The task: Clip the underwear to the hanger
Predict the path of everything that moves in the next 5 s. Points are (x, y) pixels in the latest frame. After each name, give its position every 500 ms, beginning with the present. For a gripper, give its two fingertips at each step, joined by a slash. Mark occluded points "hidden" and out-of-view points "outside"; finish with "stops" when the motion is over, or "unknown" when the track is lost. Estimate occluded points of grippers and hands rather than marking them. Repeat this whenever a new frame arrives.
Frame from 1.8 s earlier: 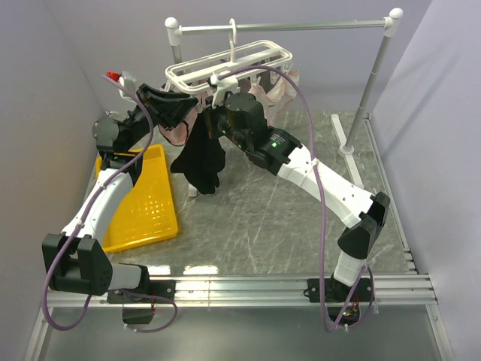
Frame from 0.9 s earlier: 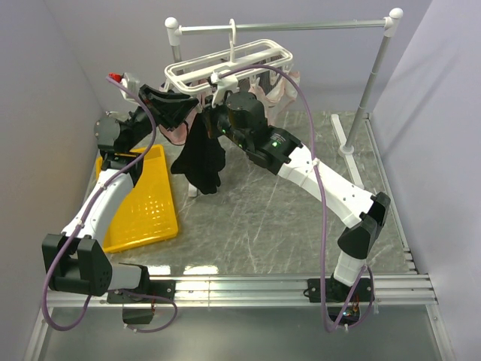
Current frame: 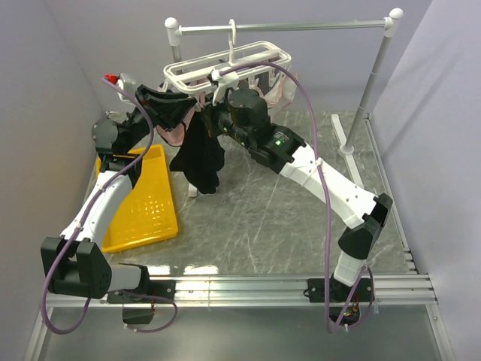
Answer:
black underwear: (198, 153) (197, 153) (199, 151) (200, 149) (199, 149) (202, 148) (225, 128) (222, 129) (228, 119) (228, 107) (228, 105)
robot's left gripper: (193, 95)/(196, 99) (193, 96)/(196, 99) (193, 96)/(196, 100) (192, 95)/(195, 99) (192, 94)/(195, 98) (193, 95)/(196, 98) (200, 105)/(202, 108) (202, 109)/(204, 112) (203, 112)/(205, 115) stops
robot's right gripper: (200, 113)/(200, 113) (201, 113)/(201, 113) (202, 111)/(202, 111) (203, 109)/(203, 109) (202, 109)/(202, 109) (204, 107)/(204, 107) (201, 87)/(201, 87) (199, 83)/(199, 83) (206, 68)/(206, 68) (216, 52)/(216, 52) (217, 48)/(217, 48)

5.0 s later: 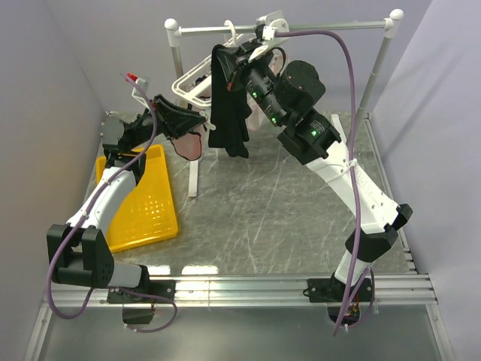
black underwear: (228, 105) (228, 102) (229, 101) (229, 100) (218, 105) (207, 129) (210, 149) (221, 154) (218, 156) (219, 154) (220, 150)
robot's left gripper: (204, 116)/(205, 118) (204, 115)/(205, 118) (204, 116)/(205, 118) (204, 115)/(205, 119) (196, 111)/(200, 118) (167, 108)/(178, 119) (177, 115)/(186, 125) (213, 121)/(226, 130) (220, 115)/(239, 121) (230, 103)/(251, 111) (234, 95)/(252, 101)
robot's right gripper: (217, 48)/(217, 48) (219, 44)/(219, 44) (221, 40)/(221, 40) (220, 40)/(220, 40) (219, 42)/(219, 42) (214, 90)/(214, 90) (220, 138)/(220, 138) (228, 142)/(228, 142) (229, 140)/(229, 140) (232, 138)/(232, 138) (233, 136)/(233, 136)

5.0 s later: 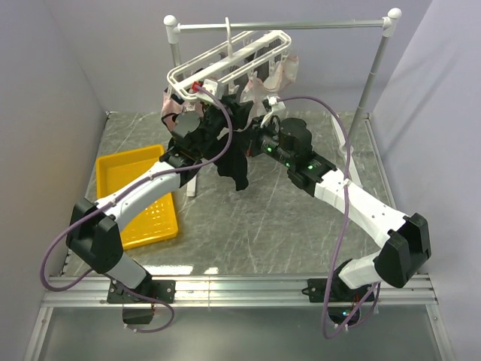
black underwear: (220, 150) (210, 150) (193, 153) (196, 150) (195, 148) (192, 146) (191, 144) (192, 144) (197, 147) (199, 153) (192, 148)
robot's left gripper: (235, 95)/(252, 101) (219, 96)/(226, 99) (216, 100)/(225, 104) (214, 100)/(222, 104) (210, 98)/(219, 102) (204, 97)/(213, 100) (203, 97)/(212, 100) (200, 96)/(209, 99) (206, 106)/(216, 110) (214, 109)/(225, 113) (215, 95)/(227, 92)
robot's right gripper: (233, 136)/(233, 136) (226, 137)/(226, 137) (222, 139)/(229, 134) (220, 109)/(229, 102) (220, 94)/(229, 89) (214, 93)/(222, 88) (214, 94)/(224, 87) (219, 92)/(222, 89) (224, 91)/(227, 88) (223, 100)/(227, 97) (224, 102)/(228, 99)

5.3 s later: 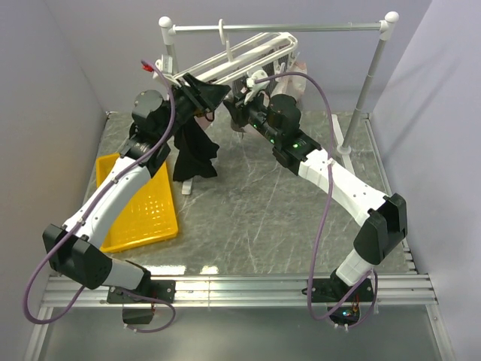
white clip hanger: (232, 65) (232, 64) (232, 64) (234, 64) (238, 65) (238, 66) (240, 64) stops
robot's left gripper: (218, 90)/(227, 86) (218, 92)/(228, 87) (219, 93)/(229, 85) (217, 94)/(227, 85) (216, 95)/(227, 88) (217, 88)/(220, 87) (219, 90)/(224, 90) (217, 93)/(226, 91) (210, 97)/(223, 100) (202, 94)/(217, 104) (207, 119)/(221, 137)
robot's right gripper: (223, 102)/(227, 99) (226, 101)/(230, 98) (224, 101)/(228, 98) (219, 103)/(223, 100) (217, 105)/(221, 103) (217, 115)/(225, 108) (226, 98)/(232, 94) (220, 109)/(229, 103) (231, 106)/(240, 100) (233, 97)/(244, 89) (223, 100)/(235, 90)

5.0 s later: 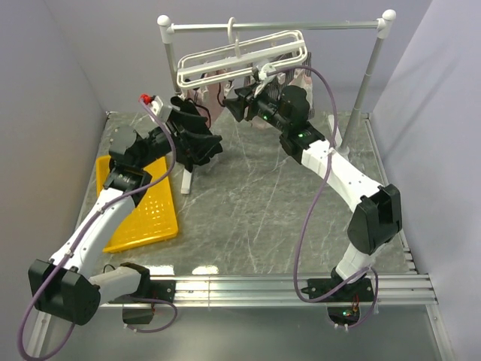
robot's left gripper: (207, 119)/(221, 136) (214, 116)/(229, 136) (218, 105)/(234, 121) (218, 96)/(233, 108) (222, 90)/(231, 96) (227, 94)/(230, 96) (228, 96)/(232, 98) (230, 97)/(233, 99) (231, 96)/(234, 99) (230, 96)/(235, 101) (214, 103)/(228, 128)
robot's right gripper: (223, 100)/(235, 90) (224, 86)/(226, 84) (225, 87)/(225, 87) (227, 88)/(227, 88) (226, 89)/(226, 89) (226, 93)/(236, 87) (229, 87)/(237, 87) (225, 86)/(233, 87) (224, 90)/(232, 91) stops

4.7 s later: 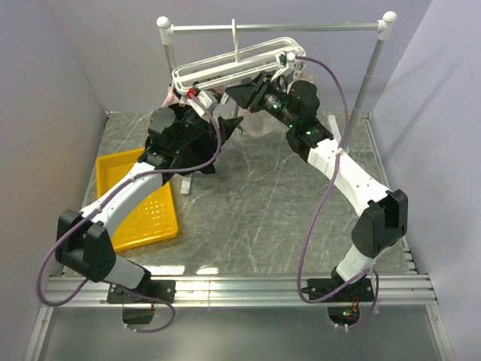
black underwear: (194, 141) (199, 146) (201, 149) (200, 149) (199, 148) (198, 147) (198, 146) (198, 146) (198, 145) (199, 146) (201, 149)
robot's left gripper: (225, 97)/(242, 116) (214, 114)/(223, 136) (213, 125)/(214, 150) (220, 167)/(208, 183) (214, 164)/(200, 177) (211, 155)/(196, 170) (203, 163)/(202, 164) (207, 159)/(200, 169) (199, 160)/(197, 164) (196, 162)/(196, 162) (207, 146)/(207, 146)

